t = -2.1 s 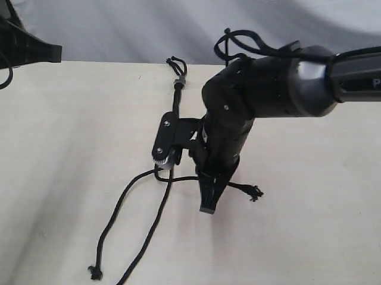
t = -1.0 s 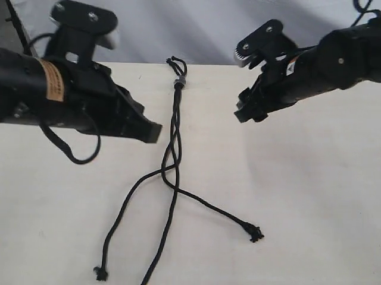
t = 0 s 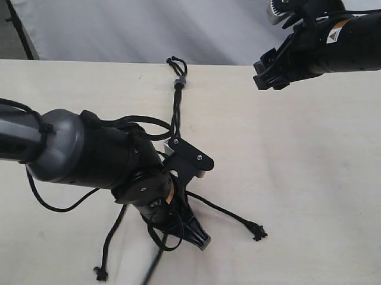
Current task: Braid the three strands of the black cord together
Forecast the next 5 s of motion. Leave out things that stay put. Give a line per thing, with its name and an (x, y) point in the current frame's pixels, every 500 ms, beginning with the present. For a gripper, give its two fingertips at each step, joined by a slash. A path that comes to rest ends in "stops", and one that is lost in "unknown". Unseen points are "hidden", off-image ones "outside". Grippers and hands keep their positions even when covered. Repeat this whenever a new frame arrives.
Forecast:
black three-strand cord: (175, 178) (168, 174) (161, 169) (171, 168) (179, 169) (177, 170) (177, 170) (177, 166) (175, 160) (177, 157) (179, 167)
robot's left gripper: (173, 222)/(179, 228) (149, 171)/(149, 172) (135, 172)/(136, 173) (172, 212)/(173, 213) (159, 193)/(159, 194) (153, 179)/(164, 204) (117, 64)/(140, 84) (111, 44)/(111, 44) (108, 42)/(108, 42) stops
robot's right gripper: (257, 69)/(290, 48) (257, 68)/(290, 47) (256, 68)/(290, 47) (256, 67)/(290, 46) (256, 67)/(290, 45) (257, 72)/(290, 50) (242, 97)/(277, 83) (163, 232)/(190, 199) (192, 207)/(192, 205) (211, 157)/(210, 156) (204, 236)/(203, 235)

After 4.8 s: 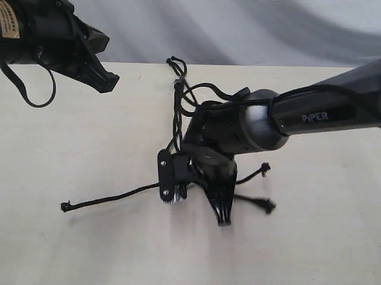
black three-strand cord: (179, 158) (179, 180) (178, 180) (178, 184) (179, 185) (179, 185) (178, 186) (176, 181) (161, 167) (142, 162) (139, 163)
robot's left gripper: (108, 42)/(108, 43) (106, 46)/(106, 46) (106, 46)/(106, 46) (106, 47)/(106, 47) (115, 79)/(115, 79) (182, 209)/(191, 219) (177, 233)/(203, 258) (186, 233)/(187, 234) (167, 200)/(167, 202) (146, 188)/(146, 189) (130, 215)/(130, 217)
robot's right gripper: (218, 187)/(217, 186) (198, 234)/(198, 233) (212, 216)/(211, 215) (205, 222)/(202, 174) (216, 96)/(247, 56) (257, 58)/(303, 30) (260, 43)/(310, 16) stops

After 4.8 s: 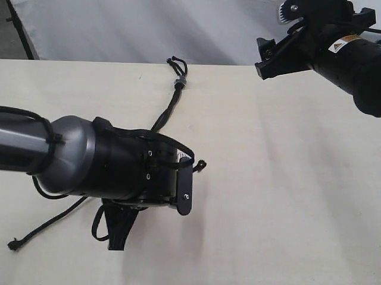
black three-strand cord: (130, 160) (153, 168) (176, 176) (177, 172) (183, 171) (193, 177) (196, 183) stops
robot's left gripper: (120, 197)/(120, 198) (181, 235)/(181, 237) (169, 209)/(169, 210) (168, 200)/(168, 201) (163, 203)/(164, 204) (201, 253)/(201, 255) (189, 233)/(203, 260) (163, 147)/(170, 157) (82, 67)/(83, 67) (36, 50)/(37, 50) outside
robot's right gripper: (260, 44)/(309, 17) (260, 44)/(309, 17) (260, 44)/(309, 17) (260, 44)/(309, 17) (260, 44)/(309, 17) (260, 44)/(309, 17) (260, 44)/(309, 17) (263, 38)/(316, 9) (276, 10)/outside stops

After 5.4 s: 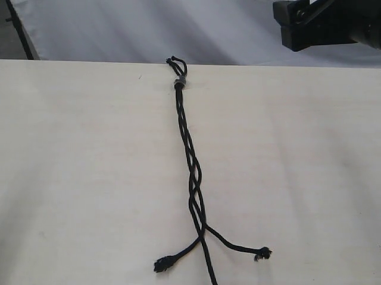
robot's right gripper: (276, 9)/outside (276, 9)/outside (276, 9)/outside (276, 9)/outside (276, 9)/outside (292, 84)/(347, 84) (346, 150)/outside outside outside outside outside

